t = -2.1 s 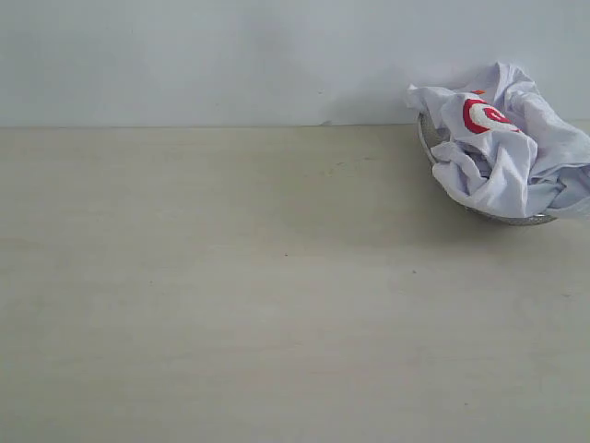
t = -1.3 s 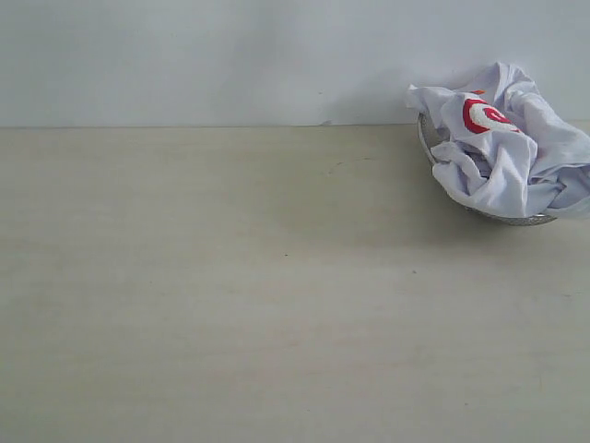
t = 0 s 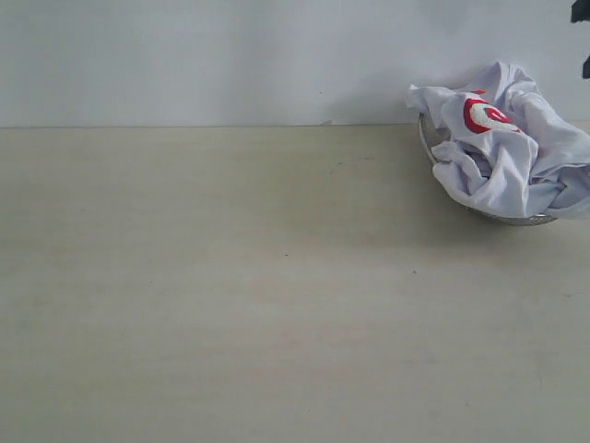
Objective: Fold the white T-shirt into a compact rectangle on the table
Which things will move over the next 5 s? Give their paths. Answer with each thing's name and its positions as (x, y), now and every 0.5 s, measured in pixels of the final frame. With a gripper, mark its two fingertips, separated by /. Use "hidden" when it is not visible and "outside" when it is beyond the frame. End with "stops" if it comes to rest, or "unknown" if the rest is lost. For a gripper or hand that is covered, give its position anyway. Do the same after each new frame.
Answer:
white T-shirt with red lettering: (510, 145) (510, 145) (510, 145) (510, 145) (504, 145) (502, 128) (506, 83) (449, 37) (392, 42) (346, 53) (300, 65)
robot's left gripper: outside outside outside outside outside outside outside outside outside outside (85, 54)/(87, 56)
robot's right gripper: (588, 70)/outside (534, 100)/(577, 112) (522, 126)/(566, 132) (531, 116)/(576, 120) (535, 136)/(576, 139) (568, 102)/(570, 103) outside outside stops

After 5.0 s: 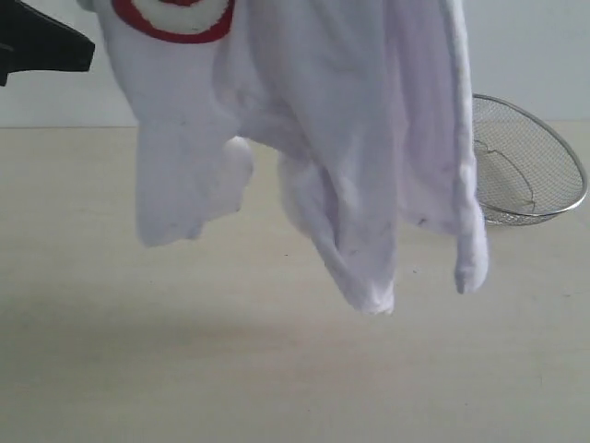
white T-shirt with red lettering: (300, 65) (267, 88) (296, 89) (280, 109) (288, 105) (289, 114) (286, 128) (286, 125) (281, 106) (243, 115) (239, 124)
robot's left gripper: (85, 54)/(87, 56) (11, 17)/(53, 35) outside/(82, 34) outside/(82, 25) (103, 0)/(127, 26) (124, 6)/(126, 8) outside outside stops

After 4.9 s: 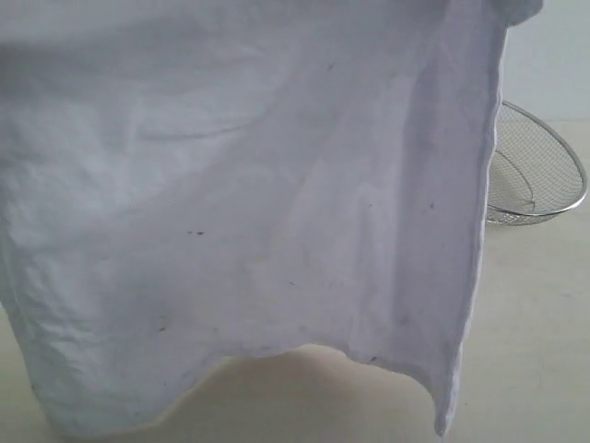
white T-shirt with red lettering: (240, 115) (235, 157) (244, 187) (242, 226) (235, 263) stops
robot's left gripper: outside outside outside outside outside outside (90, 15)/outside (113, 45)/(114, 41) (122, 96)/(122, 94) stops
robot's right gripper: outside outside (355, 12)/(357, 12) (366, 11)/(414, 2) (389, 29)/(428, 23) (387, 168)/(387, 168) (395, 240)/(395, 240) (542, 88)/(552, 91) (547, 129)/(580, 141) (561, 160)/outside (571, 172)/(572, 173)

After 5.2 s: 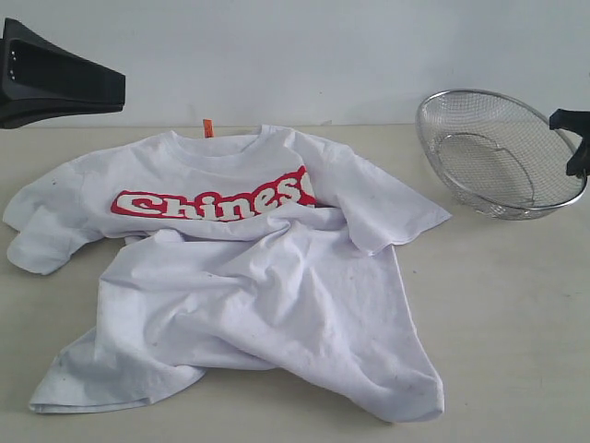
wire mesh basket: (502, 154) (525, 153) (547, 157) stops
robot's left gripper: (122, 96)/(122, 94) (122, 96)/(122, 94) (122, 96)/(122, 94) (122, 96)/(122, 94) (110, 173)/(111, 172) (96, 372)/(98, 374) (68, 359)/(72, 360) (82, 406)/(86, 407) (87, 403)/(91, 404) (93, 397)/(97, 398) (72, 418)/(75, 419)
robot's right gripper: (577, 173)/(578, 174) outside outside outside (431, 121)/(431, 121) (384, 320)/(384, 320) (374, 326)/(375, 326) (374, 321)/(374, 321) (379, 332)/(379, 332) (381, 332)/(381, 332) (374, 324)/(374, 324)

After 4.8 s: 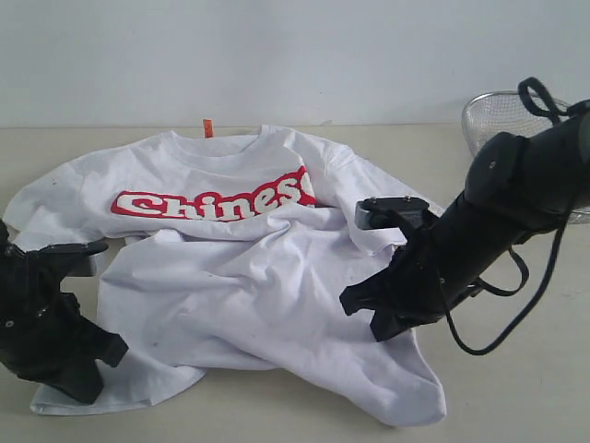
white T-shirt with red lettering: (236, 264) (226, 279) (226, 281) (226, 281) (226, 283) (229, 289) (235, 295) (237, 296) (239, 300) (246, 307) (249, 310)
robot's left gripper: (90, 402)/(94, 402) outside (11, 414)/(15, 415) (41, 379)/(44, 380) (47, 374)/(51, 375) (43, 340)/(47, 342) (43, 337)/(47, 338) (68, 332)/(71, 333) (65, 337)/(69, 338) (64, 342)/(67, 343) (84, 238)/(88, 239)
robot's right gripper: (377, 332)/(377, 332) (366, 295)/(366, 295) (372, 278)/(372, 278) (408, 347)/(408, 347) (423, 370)/(423, 370) (450, 399)/(450, 399) outside (437, 390)/(437, 390) (468, 437)/(468, 437) outside (435, 249)/(435, 249)

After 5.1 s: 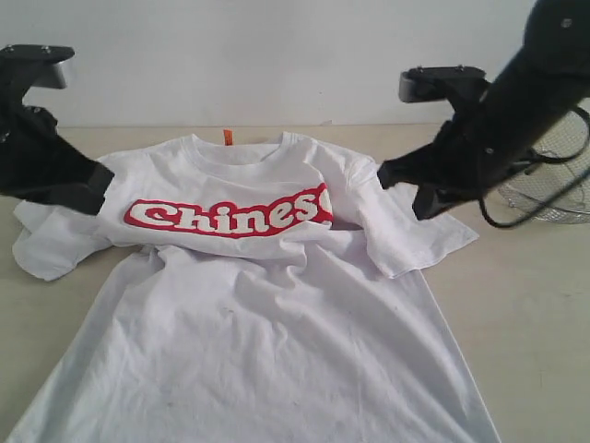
robot's left gripper: (97, 204)/(100, 205) (119, 174)/(123, 174) (120, 160)/(123, 161) (120, 164)/(123, 165) (129, 154)/(132, 154) (122, 188)/(125, 189) (111, 179)/(114, 180) (127, 135)/(130, 136) (140, 91)/(143, 91) (135, 80)/(138, 80) (122, 119)/(125, 118)
robot's right gripper: (418, 212)/(418, 212) (381, 190)/(381, 190) (391, 192)/(391, 192) (405, 170)/(405, 170) (383, 99)/(383, 99) (367, 111)/(367, 111) (370, 164)/(370, 164) (388, 182)/(388, 182) (399, 170)/(399, 170) (403, 153)/(403, 153) (369, 92)/(369, 92)

